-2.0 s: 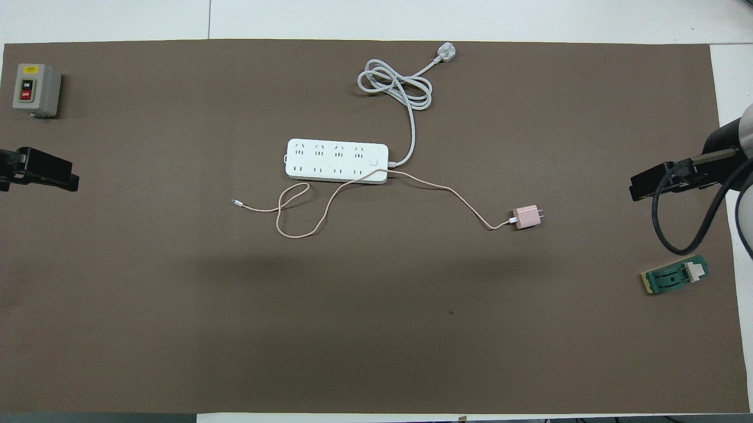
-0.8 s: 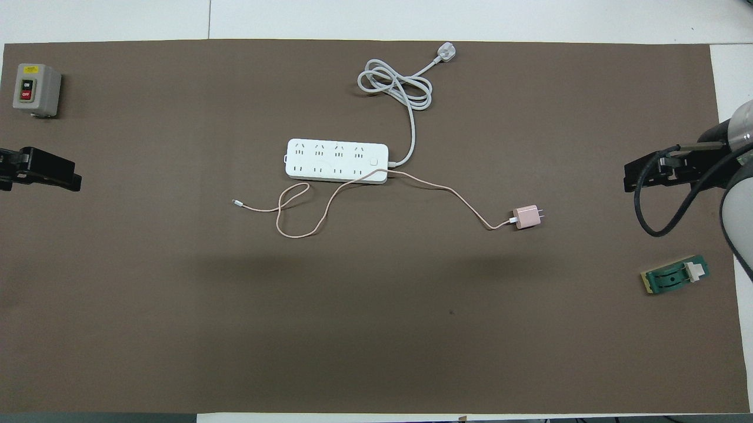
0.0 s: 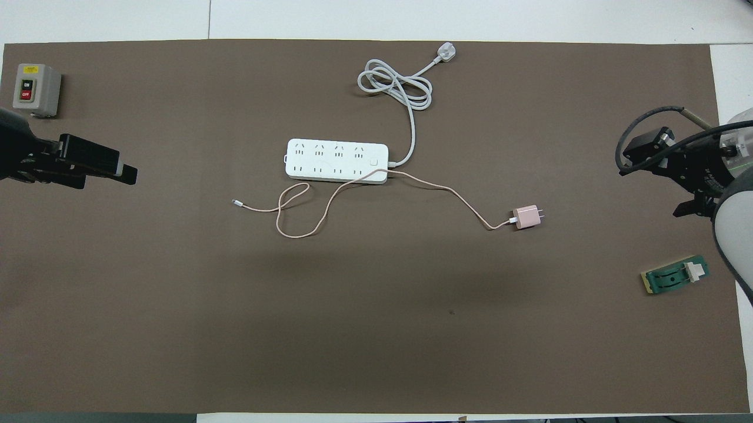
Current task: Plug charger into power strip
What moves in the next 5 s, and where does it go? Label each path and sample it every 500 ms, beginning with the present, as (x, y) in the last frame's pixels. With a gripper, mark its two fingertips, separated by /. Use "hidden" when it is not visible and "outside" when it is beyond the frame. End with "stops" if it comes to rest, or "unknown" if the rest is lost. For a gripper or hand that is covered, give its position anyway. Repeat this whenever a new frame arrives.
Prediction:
robot's left gripper: (131, 176)/(83, 181) (176, 144)/(145, 159) (218, 103)/(206, 126) (256, 125)/(259, 142) (287, 164)/(293, 177) (293, 187)/(301, 198) (310, 194)/(318, 203) (315, 188)/(325, 197) (316, 167)/(326, 178) stops
robot's right gripper: (676, 208)/(627, 170) (650, 225)/(607, 183) (614, 224)/(579, 180) (581, 217)/(562, 169) (582, 218)/(571, 172) (567, 220)/(561, 175) (550, 225)/(544, 181) (548, 223)/(545, 179) (543, 225)/(541, 183) (537, 240)/(529, 198) (540, 232)/(527, 192)

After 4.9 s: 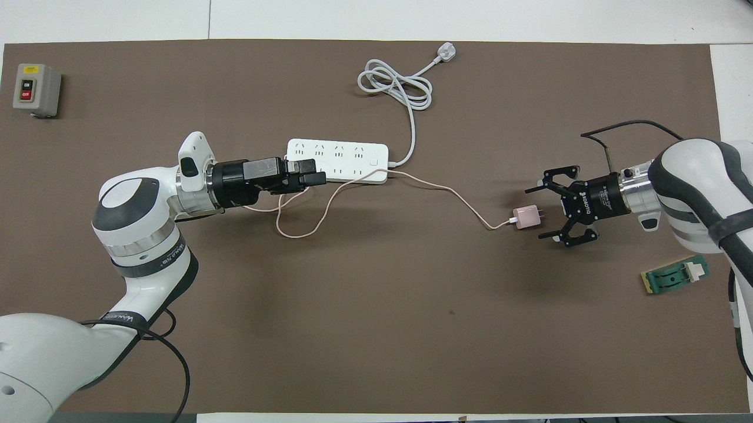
pink charger: (527, 216) (527, 216) (527, 216) (527, 216) (527, 216) (527, 217) (525, 220) (519, 217) (493, 206) (445, 194) (399, 185)
robot's left gripper: (313, 164)/(323, 175) (312, 161)/(322, 172) (309, 160)/(317, 171) (300, 160)/(307, 170) (298, 160)/(305, 170) (298, 159)/(305, 169) (298, 159)/(305, 169) (299, 160)/(305, 170) (296, 158)/(303, 168) (291, 151)/(299, 161) (295, 152)/(302, 162)
robot's right gripper: (539, 234)/(527, 193) (543, 236)/(531, 196) (540, 241)/(527, 202) (539, 242)/(527, 203) (539, 240)/(527, 202) (536, 237)/(526, 205) (530, 230)/(524, 211) (527, 228)/(521, 209) (503, 213)/(498, 192) (449, 206)/(445, 182) (402, 197)/(401, 173)

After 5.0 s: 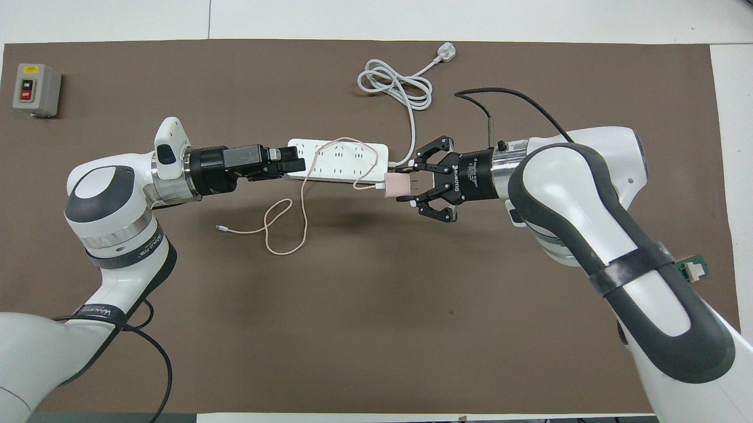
pink charger: (398, 184) (369, 179) (345, 177) (347, 175) (356, 174) stops
robot's left gripper: (295, 152)/(302, 162) (309, 154)/(314, 165) (327, 154)/(328, 164) (327, 153)/(329, 162) (328, 154)/(330, 162) (329, 156)/(331, 164) (337, 159)/(337, 167) (343, 162)/(341, 169) (346, 165)/(344, 171) (348, 165)/(346, 170) (351, 165)/(349, 167)
robot's right gripper: (401, 197)/(400, 173) (367, 194)/(368, 169) (345, 191)/(348, 165) (347, 189)/(350, 164) (359, 187)/(361, 163) stops

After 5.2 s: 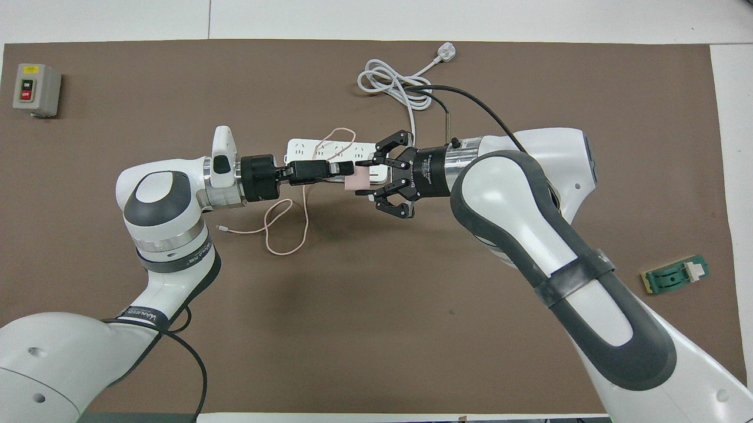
pink charger: (356, 177) (356, 177) (345, 170) (328, 158) (266, 135) (205, 145) (235, 168) (263, 167) (265, 157) (267, 155) (284, 160)
robot's left gripper: (351, 165)/(349, 167) (350, 165)/(349, 167) (348, 161)/(347, 163) (326, 148)/(325, 149) (257, 117)/(251, 122) (180, 133)/(164, 140) (227, 156)/(211, 167) (262, 156)/(251, 170) (256, 147)/(251, 162) (254, 147)/(250, 162) (279, 151)/(276, 165)
robot's right gripper: (360, 190)/(360, 165) (360, 190)/(360, 165) (367, 201)/(367, 151) (381, 199)/(378, 150) (432, 181)/(424, 130) (517, 172)/(503, 120) (600, 187)/(578, 134) (639, 190)/(608, 144) (647, 202)/(611, 158) (656, 205)/(611, 165) (675, 214)/(628, 173)

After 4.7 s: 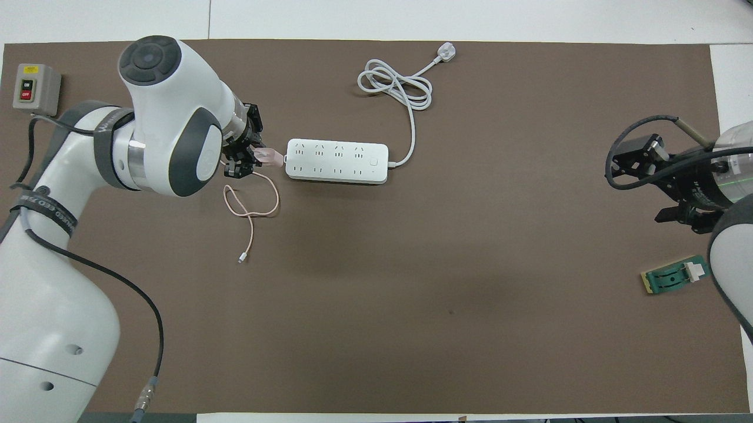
pink charger: (271, 156) (296, 164) stops
robot's left gripper: (258, 147)/(255, 161) (290, 155)/(287, 169) (283, 154)/(280, 168) (282, 156)/(279, 169) (285, 155)/(282, 169) (287, 156)/(284, 169) (288, 156)/(285, 169) (288, 156)/(285, 169) (288, 155)/(284, 169) (292, 136)/(286, 164) (275, 120)/(262, 165)
robot's right gripper: (658, 213)/(611, 173) (678, 213)/(631, 171) (673, 211)/(625, 171) (671, 197)/(620, 163) (690, 192)/(638, 160) (736, 184)/(679, 168) (736, 176)/(679, 167) stops

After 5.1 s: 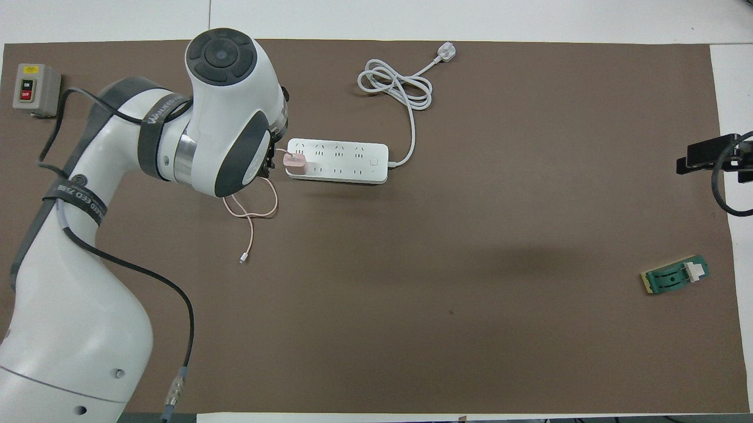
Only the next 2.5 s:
robot's left gripper: (265, 121)/(244, 166) (204, 138)/(149, 174) (122, 169)/(49, 181) (42, 176)/outside (37, 177)/outside (23, 180)/outside
robot's right gripper: (741, 175)/(683, 166) (741, 175)/(683, 166) (741, 175)/(683, 166) (740, 175)/(682, 167) (728, 183)/(671, 179) (728, 184)/(670, 181)

